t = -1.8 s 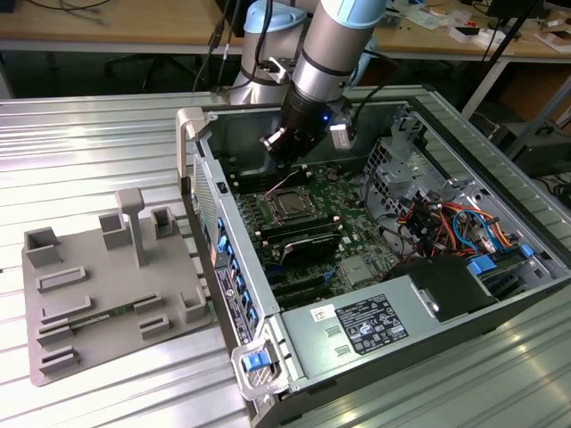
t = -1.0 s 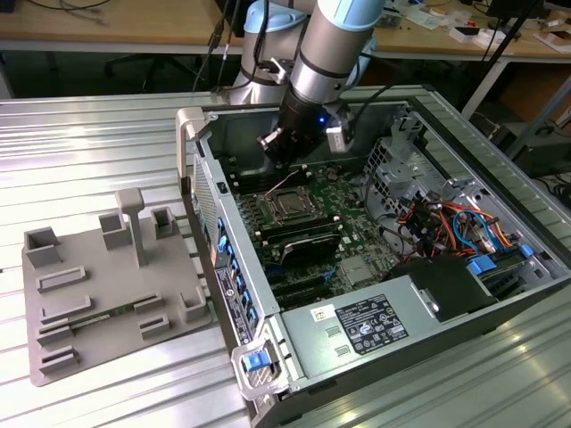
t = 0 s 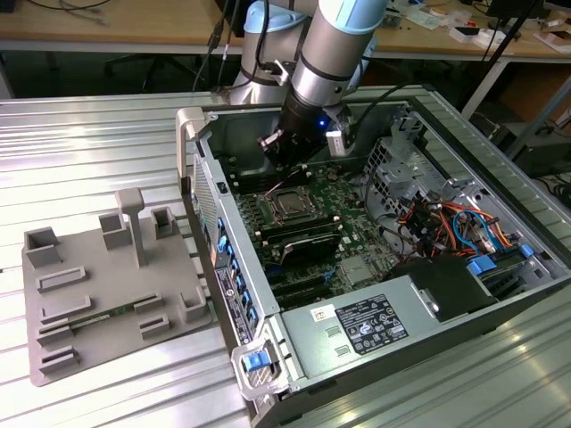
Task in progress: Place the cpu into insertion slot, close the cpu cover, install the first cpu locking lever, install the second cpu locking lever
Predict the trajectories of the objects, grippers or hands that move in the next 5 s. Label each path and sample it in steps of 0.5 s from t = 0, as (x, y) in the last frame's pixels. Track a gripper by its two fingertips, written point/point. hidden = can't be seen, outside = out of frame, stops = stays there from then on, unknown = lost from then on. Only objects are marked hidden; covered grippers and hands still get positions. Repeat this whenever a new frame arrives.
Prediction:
gripper: (281, 176)/(281, 177) (281, 178)/(281, 178) (282, 179)/(282, 179) (283, 179)/(282, 179) (285, 179)/(285, 180) (287, 182)/(287, 182) (287, 183)/(287, 183) (289, 184)/(289, 184) stops

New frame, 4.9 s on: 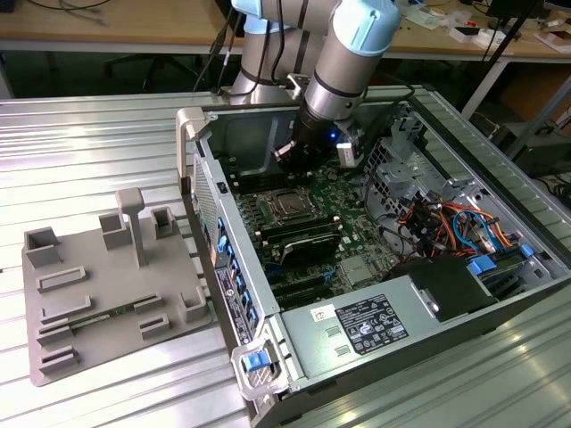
second metal cpu locking lever: (319, 200) (319, 200) (319, 200) (319, 200) (319, 200) (319, 200) (319, 200) (315, 202) (309, 206) (302, 210) (302, 210)
gripper: (292, 185)/(291, 185) (292, 186)/(292, 186) (293, 187)/(293, 187) (294, 187)/(294, 187) (294, 186)/(294, 186) (295, 183)/(295, 183) (297, 184)/(296, 184) (301, 190)/(301, 190) (304, 193)/(304, 193) (307, 187)/(307, 187) (309, 182)/(309, 182)

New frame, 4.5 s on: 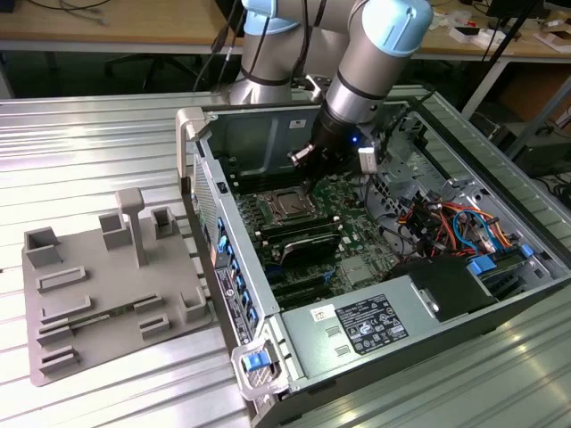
gripper: (307, 187)/(307, 187) (309, 182)/(309, 182) (309, 182)/(309, 182) (309, 182)/(309, 182) (309, 182)/(309, 182) (310, 183)/(310, 183) (314, 192)/(314, 192) (320, 214)/(320, 214) (319, 215)/(318, 215) (307, 217)/(307, 218) (298, 220)/(298, 220)

